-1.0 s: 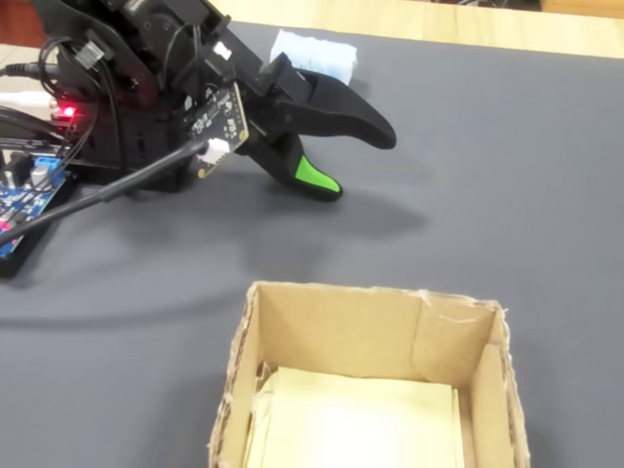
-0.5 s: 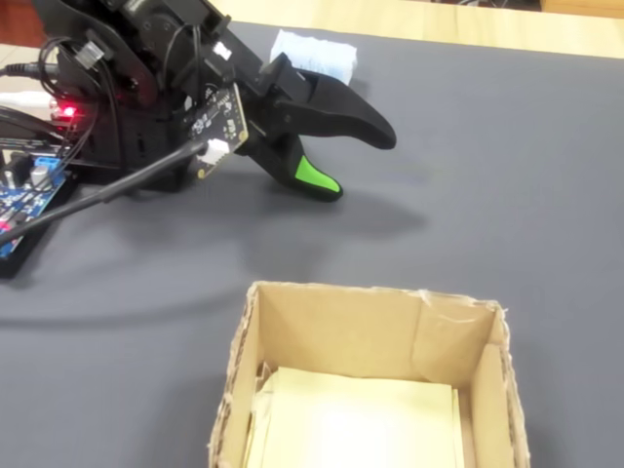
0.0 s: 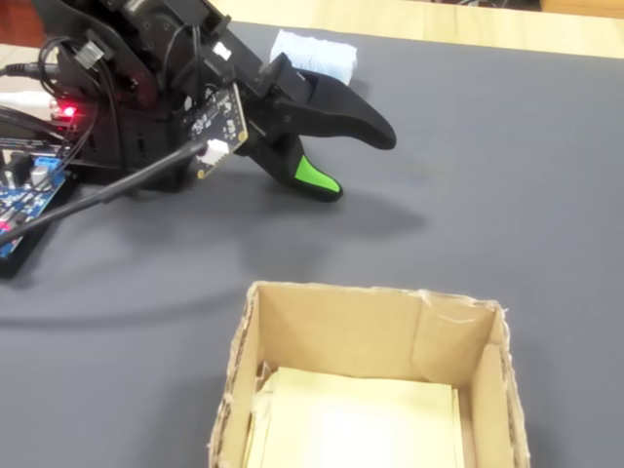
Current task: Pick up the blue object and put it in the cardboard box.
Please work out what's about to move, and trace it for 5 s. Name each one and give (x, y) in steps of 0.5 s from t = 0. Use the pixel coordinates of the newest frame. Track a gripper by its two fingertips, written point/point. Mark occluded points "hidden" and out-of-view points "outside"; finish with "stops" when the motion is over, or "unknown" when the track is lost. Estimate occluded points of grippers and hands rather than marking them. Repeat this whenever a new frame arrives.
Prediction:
light blue thread spool: (313, 62) (313, 62) (313, 62) (313, 62) (313, 62) (313, 62) (310, 68) (303, 76) (314, 48) (370, 36) (402, 50)
black gripper with green pads: (338, 195)/(391, 144) (332, 192)/(393, 148) (322, 134)/(371, 83) (311, 75)/(349, 18) (305, 63)/(334, 11) (300, 61)/(321, 19) (293, 88)/(320, 55) (293, 98)/(318, 66) (305, 73)/(329, 39) (354, 65)/(389, 27) (388, 80)/(429, 40)

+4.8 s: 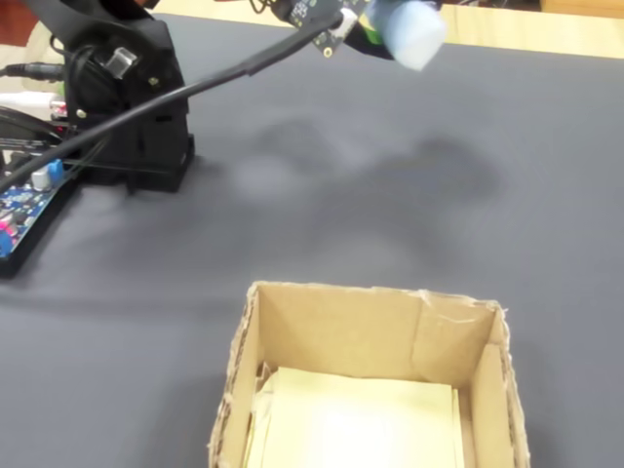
light blue thread spool: (408, 29) (393, 82) (392, 110) (393, 244) (379, 419) (387, 449) (398, 444) stops
black gripper with green pads: (395, 58)/(435, 14) (379, 114)/(420, 80) (373, 142)/(416, 118) (380, 263)/(409, 280) (371, 336)/(393, 380) (407, 293)/(448, 297) (446, 216)/(506, 170) (447, 94)/(505, 19) (413, 124)/(462, 52) (370, 152)/(411, 83) (340, 175)/(391, 119)

